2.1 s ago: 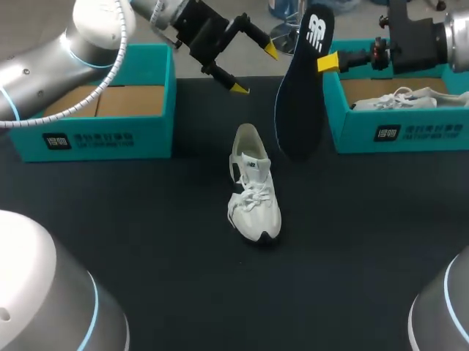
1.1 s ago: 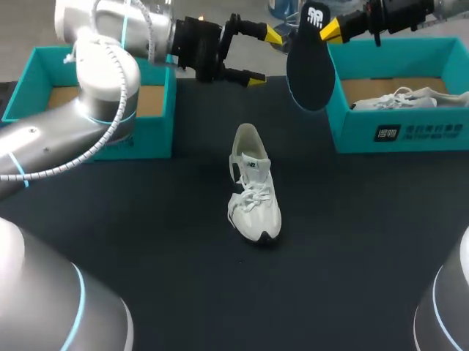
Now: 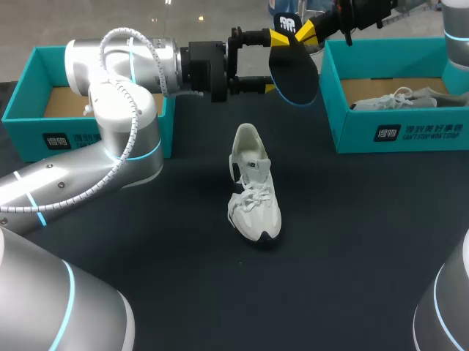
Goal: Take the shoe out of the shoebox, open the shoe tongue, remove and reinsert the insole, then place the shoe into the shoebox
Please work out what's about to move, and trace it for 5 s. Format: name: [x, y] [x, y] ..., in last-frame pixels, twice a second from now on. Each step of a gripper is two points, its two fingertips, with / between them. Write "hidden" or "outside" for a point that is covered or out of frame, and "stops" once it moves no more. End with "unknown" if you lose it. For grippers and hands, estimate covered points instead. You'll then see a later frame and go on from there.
black and blue insole: [293, 61] [292, 62] [291, 63] [289, 62] [286, 60] [284, 60] [284, 60] [284, 61] [283, 63] stops
robot's left gripper: [286, 44]/[282, 79] [287, 59]/[285, 73] [288, 66]/[288, 69] [285, 63]/[284, 65] [283, 62]/[282, 64] [280, 61]/[280, 63] [280, 62]/[280, 65] [280, 63]/[280, 66] [280, 63]/[280, 66] [279, 62]/[279, 65] [279, 67]/[279, 70]
robot's right gripper: [297, 40]/[297, 40] [294, 42]/[294, 42] [291, 42]/[292, 44] [306, 34]/[310, 58] [322, 31]/[326, 60] [325, 29]/[329, 57] [342, 36]/[341, 64] [358, 34]/[355, 65] stops

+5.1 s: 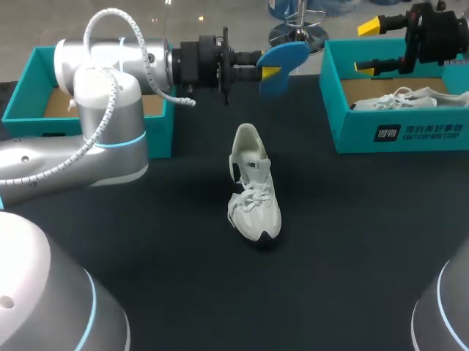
black and blue insole: [282, 67] [280, 63] [277, 62] [276, 69] [277, 78] [275, 81] [274, 84] stops
robot's left gripper: [279, 65]/[279, 68] [278, 60]/[278, 62] [274, 56]/[274, 57] [272, 56]/[272, 55] [272, 61]/[272, 59] [271, 63]/[271, 61] [270, 66]/[270, 64] [272, 68]/[272, 66] stops
robot's right gripper: [358, 34]/[355, 65] [357, 34]/[355, 65] [357, 34]/[355, 65] [357, 34]/[355, 65] [357, 34]/[355, 65] [356, 36]/[355, 67] [343, 32]/[347, 63] [319, 17]/[341, 45] [304, 17]/[336, 40] [288, 28]/[325, 43] [264, 26]/[308, 34]

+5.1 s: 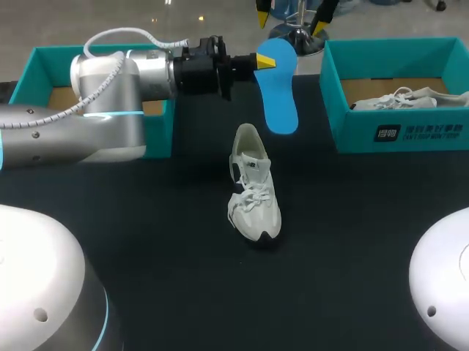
black and blue insole: [277, 86] [276, 84] [273, 84] [273, 86] [271, 87] [269, 85] [267, 83] [265, 81] [262, 76] [261, 68] [263, 58]
robot's left gripper: [274, 68]/[274, 65] [273, 67]/[273, 64] [271, 66]/[271, 64] [270, 68]/[270, 65] [267, 68]/[267, 66] [265, 66]/[265, 64] [265, 65]/[265, 63] [263, 61]/[263, 59] [260, 58]/[260, 56] [257, 50]/[257, 49] [260, 37]/[259, 36]
robot's right gripper: [263, 27]/[307, 34] [260, 32]/[306, 29] [259, 32]/[305, 25] [257, 24]/[303, 24] [280, 11]/[324, 21] [299, 9]/[334, 28] [303, 16]/[327, 43] [319, 23]/[333, 53] [333, 35]/[337, 66] [332, 40]/[335, 72] [333, 41]/[336, 72]

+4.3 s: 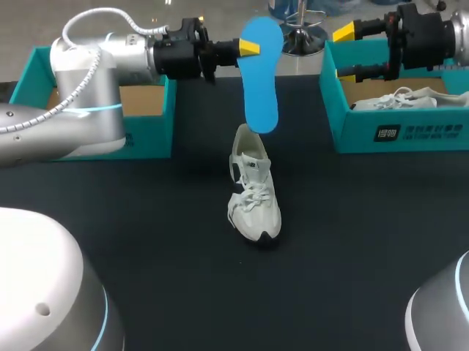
black and blue insole: [260, 72] [262, 62] [264, 52] [264, 43] [262, 41] [263, 44] [264, 50] [269, 53] [278, 53] [282, 53] [287, 51]
robot's left gripper: [258, 54]/[258, 52] [257, 41]/[257, 40] [260, 35]/[260, 36] [263, 35]/[263, 37] [259, 44]/[259, 46] [260, 45]/[260, 49] [261, 53]/[260, 56] [266, 58]/[266, 61] [276, 58]/[276, 61] [280, 59]/[280, 61] [280, 53]/[279, 63]
robot's right gripper: [333, 40]/[335, 72] [333, 41]/[335, 72] [333, 41]/[336, 72] [333, 41]/[336, 72] [333, 41]/[336, 73] [333, 41]/[336, 72] [333, 41]/[336, 72] [316, 43]/[320, 74] [294, 45]/[300, 77] [289, 55]/[291, 66] [290, 59]/[290, 61]

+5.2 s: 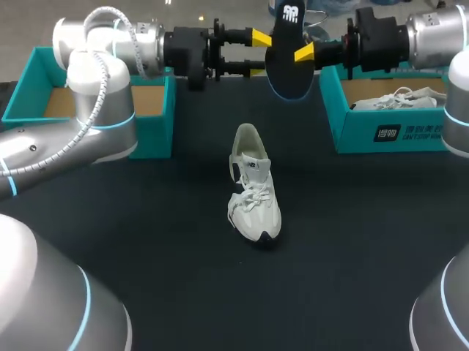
black and blue insole: [289, 50] [292, 44] [294, 38] [288, 30] [277, 20] [277, 31] [275, 42] [266, 52] [258, 62] [250, 71] [244, 79]
robot's left gripper: [269, 44]/[268, 65] [237, 39]/[231, 68] [212, 59]/[204, 81] [198, 58]/[189, 80] stops
robot's right gripper: [295, 58]/[295, 60] [302, 54]/[302, 55] [304, 46]/[304, 47] [290, 32]/[291, 33] [282, 30]/[282, 30] [284, 30]/[284, 31] [281, 59]/[281, 59] [278, 65]/[279, 65] [269, 75]/[270, 75] [252, 88]/[252, 88] [244, 99]/[244, 99]

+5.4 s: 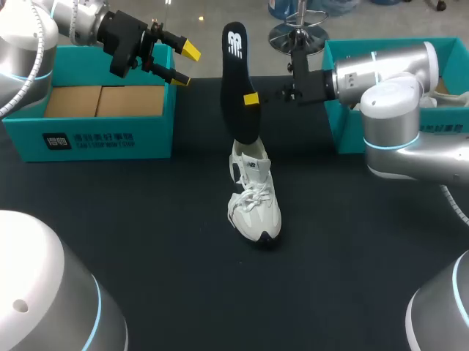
black and blue insole: [240, 85] [234, 96] [238, 93] [241, 100] [243, 101] [245, 110] [246, 123] [247, 131] [248, 130] [248, 134] [247, 145]
robot's right gripper: [244, 101]/[244, 101] [236, 114]/[237, 114] [242, 108]/[243, 108] [244, 115]/[244, 115] [248, 112]/[249, 112] [249, 126]/[250, 125] [251, 139]/[251, 138] [251, 146]/[251, 146] [248, 132]/[252, 128] [248, 134]/[248, 134] [249, 150]/[249, 150]

